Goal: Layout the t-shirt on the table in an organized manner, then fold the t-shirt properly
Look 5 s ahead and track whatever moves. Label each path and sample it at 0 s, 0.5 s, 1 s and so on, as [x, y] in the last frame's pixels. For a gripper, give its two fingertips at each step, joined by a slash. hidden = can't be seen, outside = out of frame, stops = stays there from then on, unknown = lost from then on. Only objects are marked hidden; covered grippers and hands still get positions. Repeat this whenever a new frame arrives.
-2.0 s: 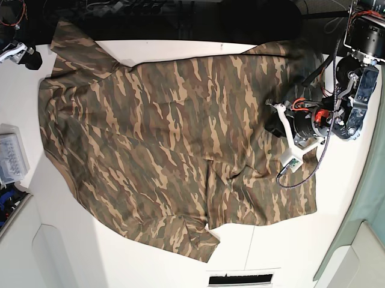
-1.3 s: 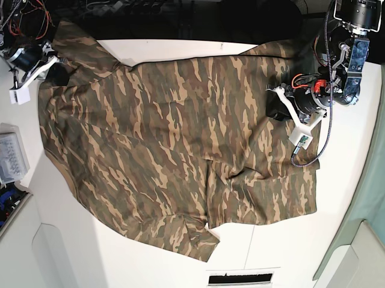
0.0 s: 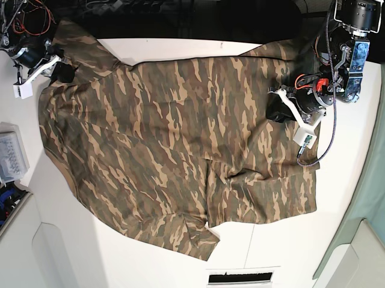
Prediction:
robot's left gripper: [268, 104]/[260, 101] [268, 104]/[261, 100] [268, 104]/[261, 101] [268, 104]/[261, 100] [266, 104]/[259, 100] [260, 104]/[252, 101] [260, 104]/[252, 100] [260, 105]/[253, 101] [260, 105]/[253, 102] [261, 106]/[251, 102] [287, 114]/[274, 111]
robot's right gripper: [74, 79]/[67, 78] [61, 116]/[60, 116] [52, 112]/[34, 113] [53, 85]/[37, 85] [56, 64]/[40, 65] [74, 54]/[67, 54] [92, 88]/[91, 89] [75, 97]/[75, 98] [75, 80]/[75, 80] [80, 60]/[75, 59] [70, 64]/[58, 61]

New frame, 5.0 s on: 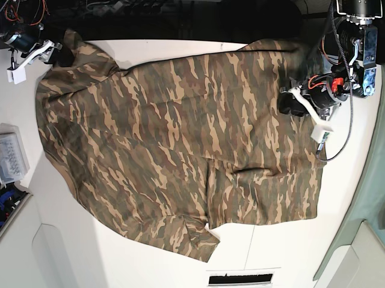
camouflage t-shirt: [178, 142] [179, 142] [179, 142] [179, 142] [178, 141] [176, 140] [177, 140] [179, 148] [182, 161] [186, 168] [186, 168]
robot's left gripper: [287, 114]/[274, 111] [328, 85]/[315, 85] [325, 63]/[313, 62] [304, 63]/[291, 60] [300, 66]/[299, 66] [310, 78]/[309, 77] [339, 95]/[338, 95] [318, 101]/[317, 101] [329, 136]/[328, 135] [329, 151]/[315, 148] [329, 130]/[316, 131]
robot's right gripper: [70, 64]/[58, 61] [69, 61]/[56, 59] [70, 62]/[57, 60] [71, 60]/[63, 59] [58, 65]/[57, 65] [40, 67]/[39, 67] [41, 55]/[41, 55] [36, 93]/[36, 93] [36, 154]/[35, 154] [53, 157]/[38, 152] [35, 131]/[23, 122]

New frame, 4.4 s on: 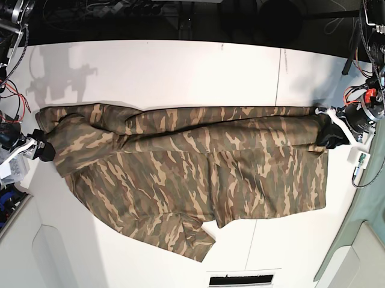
camouflage t-shirt: [186, 167] [186, 168] [186, 168] [181, 164] [168, 154] [155, 144] [152, 142] [156, 130] [156, 120] stops
robot's left gripper: [322, 147]/[314, 144] [339, 138]/[327, 138] [324, 126]/[311, 128] [306, 127]/[306, 127] [302, 94]/[301, 94] [309, 104]/[294, 101] [291, 109]/[276, 108] [295, 89]/[293, 89] [298, 75]/[297, 75] [321, 100]/[308, 96] [309, 113]/[294, 107]
robot's right gripper: [52, 160]/[38, 156] [30, 138]/[18, 130] [63, 134]/[52, 125] [64, 127]/[63, 127] [36, 92]/[35, 91] [36, 81]/[35, 81] [36, 81]/[35, 81] [35, 77]/[34, 76] [31, 67]/[30, 67] outside [15, 160]/[4, 154]

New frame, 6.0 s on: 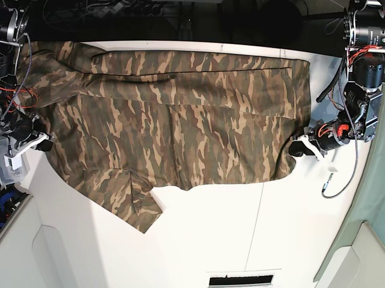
camouflage t-shirt: [154, 119] [141, 116] [131, 107] [132, 107] [132, 107] [127, 111] [123, 115] [128, 99] [129, 95] stops
robot's left gripper: [285, 144]/[285, 144] [300, 142]/[299, 142] [290, 119]/[289, 119] [288, 114]/[287, 113] [289, 105]/[289, 105] [290, 107]/[289, 107] [300, 137]/[300, 137] [300, 112]/[300, 111] [290, 101]/[289, 101] stops
robot's right gripper: [50, 150]/[50, 150] [14, 152]/[13, 151] [21, 127]/[11, 120] [18, 166]/[6, 158] [48, 162]/[34, 158] [57, 169]/[56, 169] [29, 201]/[28, 201] [14, 140]/[13, 139] [33, 126]/[23, 118] [38, 155]/[25, 147] [75, 149]/[75, 149]

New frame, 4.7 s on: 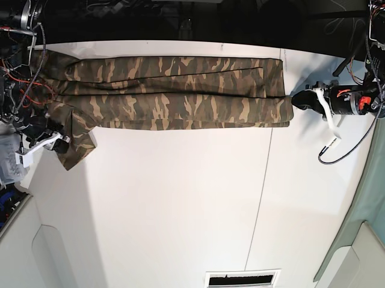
camouflage t-shirt: [130, 95] [129, 95] [137, 91] [137, 88] [137, 87] [137, 87] [137, 87] [145, 93] [156, 100] [147, 103] [121, 96]
robot's left gripper: [292, 101]/[291, 101] [292, 101]/[291, 101] [308, 105]/[307, 105] [294, 92]/[293, 91] [319, 121]/[308, 115] [294, 100]/[281, 95] [282, 91]/[268, 87] [258, 92]/[257, 92] [293, 119]/[291, 118] [236, 132]/[234, 130] [157, 111]/[145, 102]
robot's right gripper: [65, 152]/[57, 149] [61, 163]/[61, 163] [12, 129]/[12, 129] [20, 91]/[20, 91] [19, 93]/[8, 91] [19, 93]/[8, 90] [20, 93]/[8, 91] [20, 94]/[8, 91] [20, 95]/[8, 93] [21, 97]/[10, 94] [24, 97]/[8, 93]

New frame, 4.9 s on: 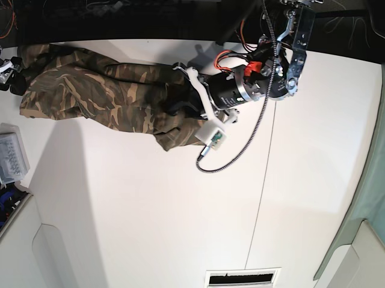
camouflage t-shirt: [120, 96] [124, 95] [126, 95] [127, 95] [110, 99] [83, 104] [98, 103] [116, 101] [119, 100] stops
robot's left gripper: [166, 113]/[164, 111] [125, 89]/[110, 73] [130, 89]/[115, 72] [128, 94]/[112, 77] [202, 122]/[183, 110] [193, 100]/[175, 93] [177, 93]/[161, 89] [177, 93]/[161, 89] [179, 91]/[163, 87] [196, 99]/[189, 91] [112, 77]/[106, 69]
robot's right gripper: [22, 96]/[9, 93] [24, 97]/[9, 90] [31, 97]/[16, 89] [47, 93]/[40, 90] [14, 93]/[13, 93] outside [71, 131]/[70, 131] [139, 116]/[136, 117] [163, 108]/[151, 112] [79, 141]/[79, 141] [45, 140]/[45, 140]

